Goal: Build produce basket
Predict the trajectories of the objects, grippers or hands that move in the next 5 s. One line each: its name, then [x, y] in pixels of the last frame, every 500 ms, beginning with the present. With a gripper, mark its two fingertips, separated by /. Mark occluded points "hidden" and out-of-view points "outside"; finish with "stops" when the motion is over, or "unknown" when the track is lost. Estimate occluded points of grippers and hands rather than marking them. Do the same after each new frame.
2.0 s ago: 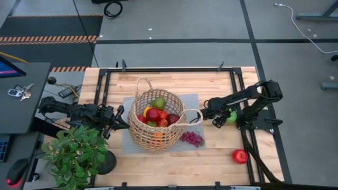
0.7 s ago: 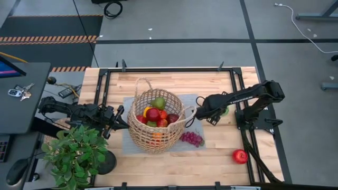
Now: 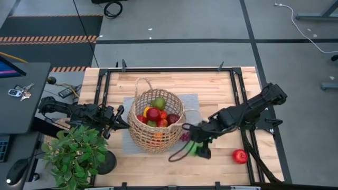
green apple: [194, 147] [170, 139] [167, 123] [165, 114] [163, 109] [161, 105] [160, 101] [160, 104] [161, 111] [159, 111] [157, 111]
right gripper: [192, 139]/[198, 154] [170, 129]/[175, 149] [170, 113]/[170, 134] [166, 111]/[170, 121] [164, 106]/[167, 114] [164, 100]/[164, 111] [163, 95]/[160, 108] [163, 97]/[160, 110] [163, 105]/[162, 117] stops

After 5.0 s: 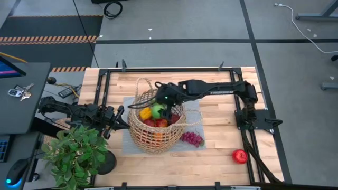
bright red apple: [240, 156] [240, 156] hidden hidden [240, 156] [239, 156] hidden hidden [207, 151] [187, 135] [175, 123]
right gripper: [161, 102]/[162, 118] [173, 129]/[174, 151] [216, 145]/[209, 166] [234, 144]/[223, 164] [243, 146]/[232, 163] [245, 148]/[235, 164] [244, 149]/[235, 162] [240, 149]/[231, 161] [216, 145]/[210, 160] [192, 127]/[188, 145] [180, 115]/[178, 132]

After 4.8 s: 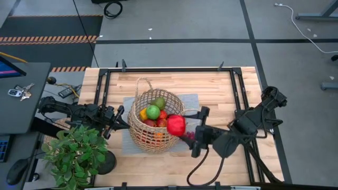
bright red apple: [176, 125] [174, 120] [172, 116] [171, 113] [168, 120] [165, 123] [160, 117] [154, 108] [151, 110] [150, 113] [149, 114]
right gripper: [182, 116]/[178, 136] [177, 113]/[177, 127] [172, 110]/[177, 120] [174, 105]/[175, 120] [172, 114]/[169, 128] [165, 119]/[164, 130] [157, 115]/[160, 125] [157, 103]/[154, 114] [154, 105]/[152, 116] [153, 107]/[151, 119] [152, 108]/[150, 121]

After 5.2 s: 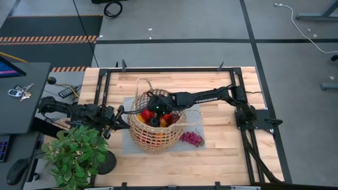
bright red apple: [148, 115] [141, 110] [146, 105] stops
right gripper: [151, 108]/[149, 121] [149, 105]/[147, 121] [153, 98]/[157, 129] [177, 133]/[175, 157] [195, 139]/[190, 162] [201, 137]/[194, 159] [205, 131]/[200, 146] [196, 130]/[194, 146] [193, 129]/[191, 146] [192, 132]/[190, 145] [193, 132]/[191, 144]

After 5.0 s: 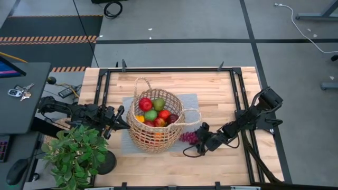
bunch of purple grapes: [191, 138] [190, 137] [191, 137] [193, 141] [195, 146] [184, 135] [179, 121] [180, 141] [186, 158] [190, 162] [190, 162]
right gripper: [193, 132]/[191, 144] [194, 132]/[190, 142] [194, 132]/[190, 143] [195, 136]/[193, 149] [196, 140]/[197, 154] [187, 129]/[187, 142] [180, 113]/[184, 127] [186, 95]/[183, 105] [193, 122]/[192, 133] [194, 158]/[196, 171] [186, 162]/[189, 177]

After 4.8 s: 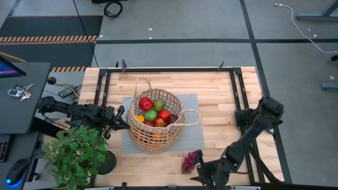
bunch of purple grapes: [190, 162] [190, 162] [189, 161] [189, 161] [187, 159] [184, 156] [180, 153] [177, 147] [171, 133] [164, 115] [156, 105]
right gripper: [187, 165]/[190, 179] [185, 157]/[186, 173] [185, 156]/[188, 170] [185, 156]/[189, 167] [184, 154]/[189, 164] [182, 151]/[186, 160] [180, 148]/[182, 157] [180, 142]/[181, 151] [177, 129]/[175, 137] [169, 113]/[167, 120] [161, 103]/[159, 110]

